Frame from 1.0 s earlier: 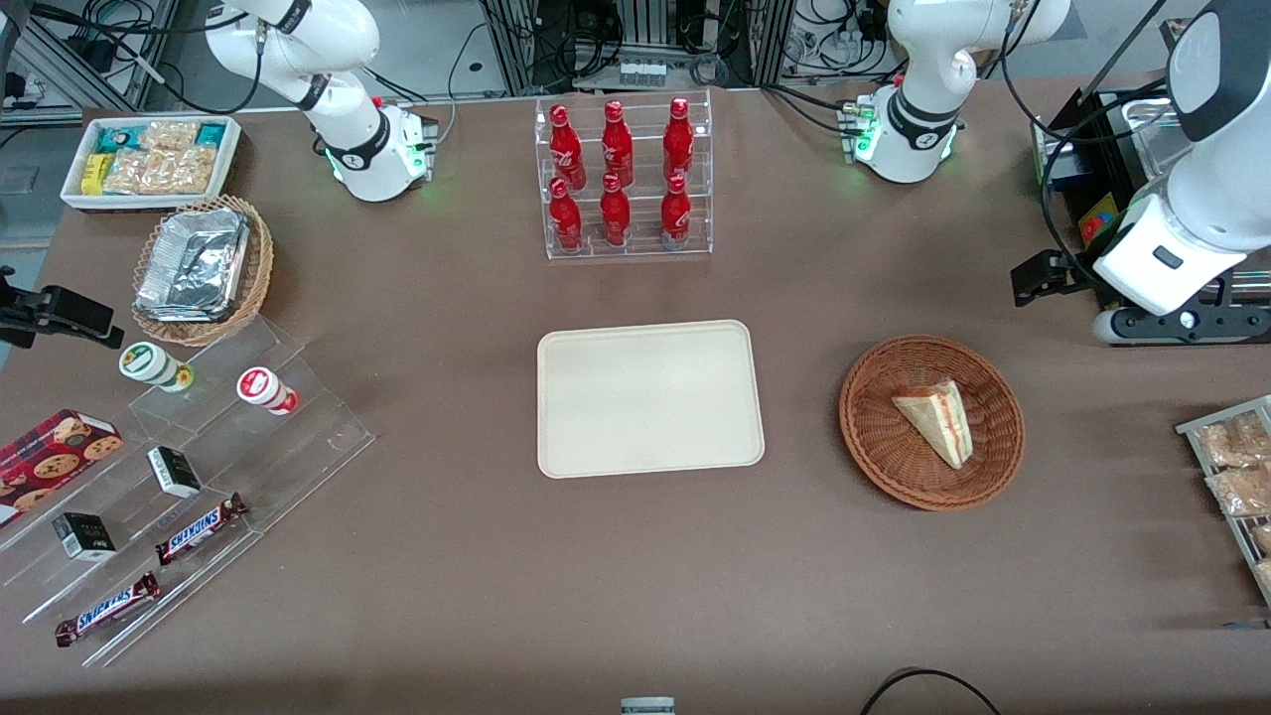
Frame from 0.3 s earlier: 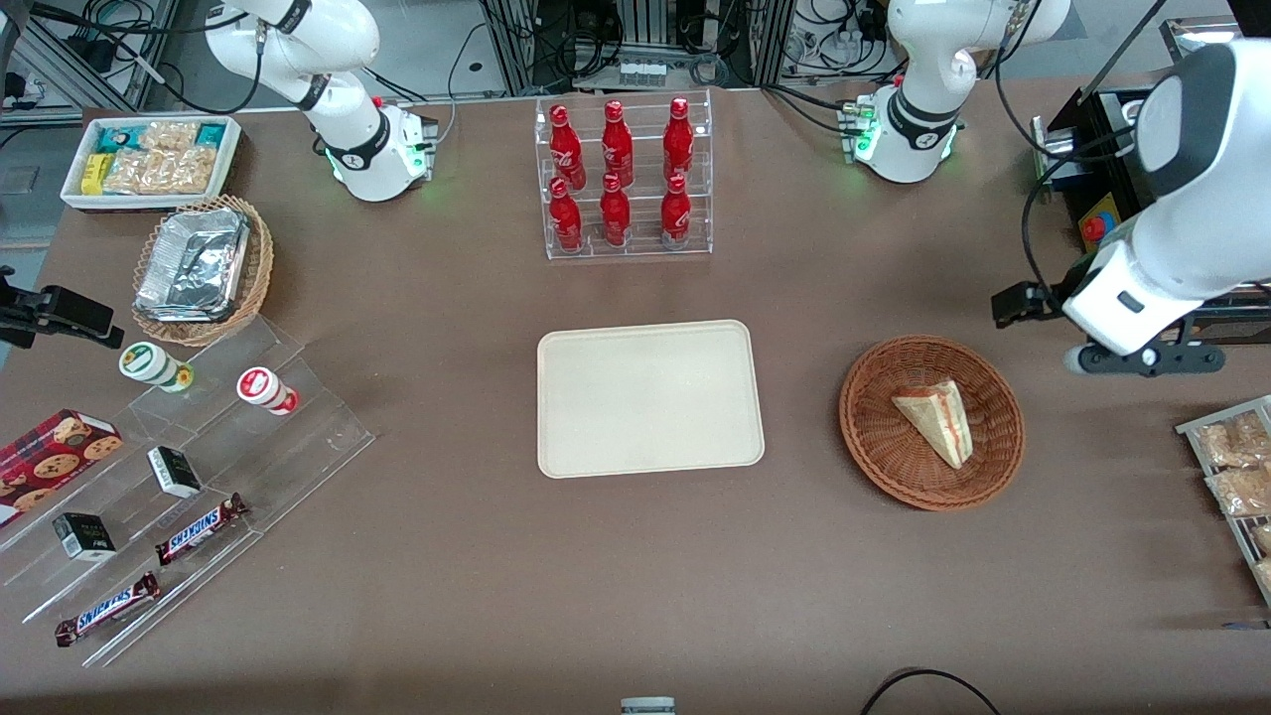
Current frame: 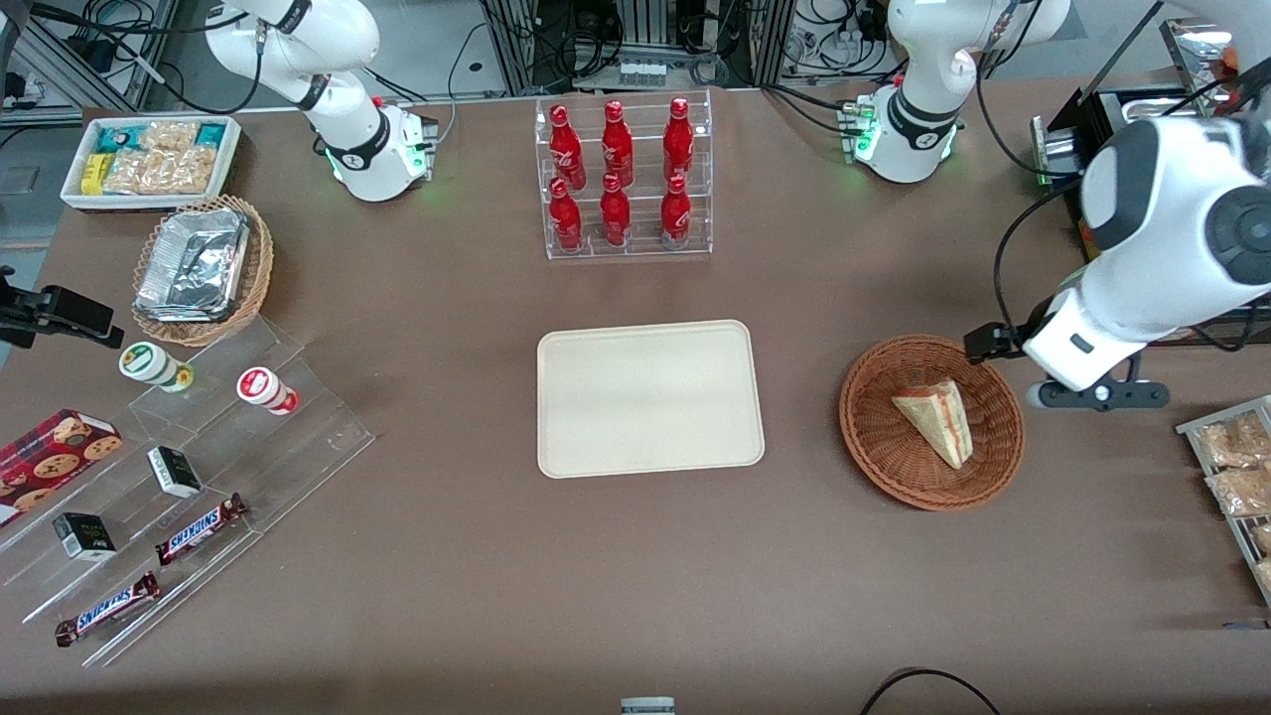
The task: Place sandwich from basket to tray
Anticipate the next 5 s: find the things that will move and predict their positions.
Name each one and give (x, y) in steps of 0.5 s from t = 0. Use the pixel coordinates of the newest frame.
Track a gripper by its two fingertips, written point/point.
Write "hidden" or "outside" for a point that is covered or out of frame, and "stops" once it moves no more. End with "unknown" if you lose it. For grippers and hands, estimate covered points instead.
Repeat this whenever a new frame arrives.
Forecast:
triangular sandwich: (937, 421) (937, 421) (937, 421) (937, 421) (937, 421) (937, 421) (939, 421) (952, 419) (894, 417) (790, 415) (716, 410)
gripper: (977, 357)/(1046, 356) (943, 381)/(1005, 381) (935, 396)/(990, 381) (935, 418)/(975, 384) (928, 419)/(967, 384) (922, 419)/(960, 385) (924, 414)/(949, 391) (945, 402)/(957, 393) (891, 394)/(899, 389) (778, 385)/(787, 383) (688, 384)/(696, 382)

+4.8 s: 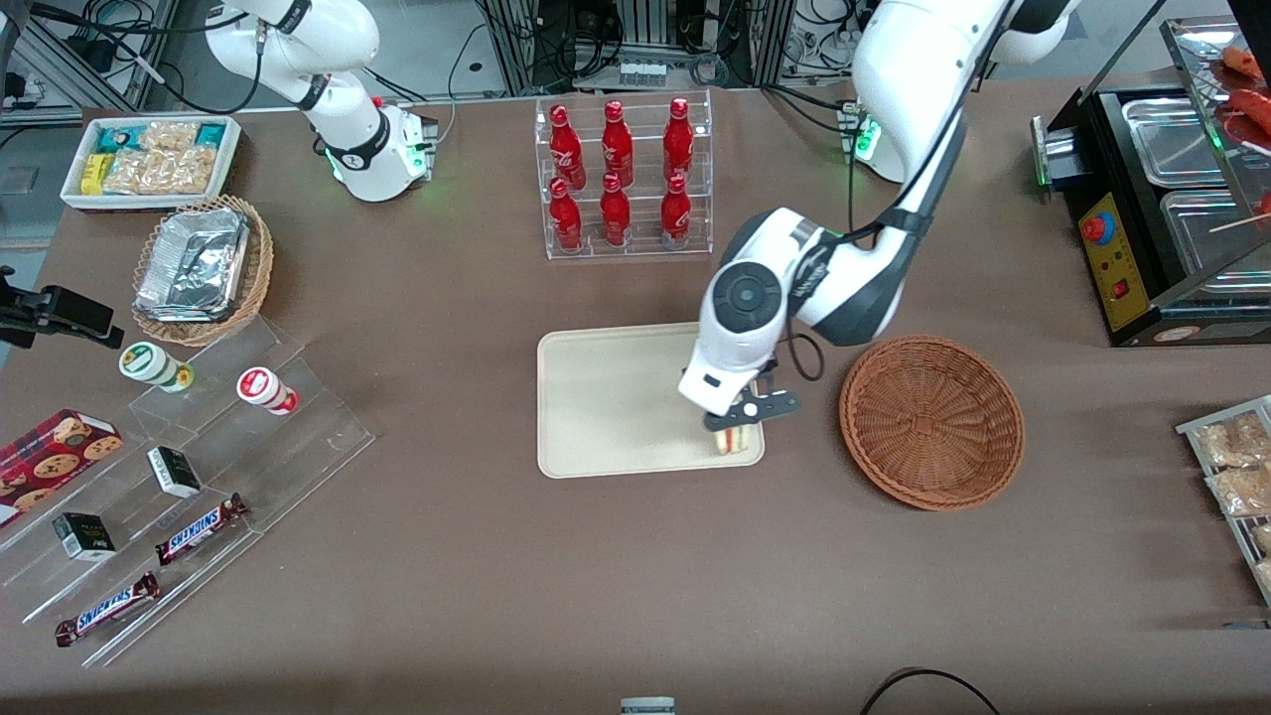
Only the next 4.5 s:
triangular sandwich: (729, 411) (697, 408) (666, 405) (645, 403) stops
gripper: (722, 385)/(731, 382) (657, 382)/(665, 380) (641, 380)/(650, 377) (641, 383)/(652, 380) (615, 388)/(662, 373) (603, 361)/(663, 344) (668, 365)/(731, 346) (818, 386)/(886, 375) (940, 331)/(1013, 333) (1036, 272)/(1114, 282)

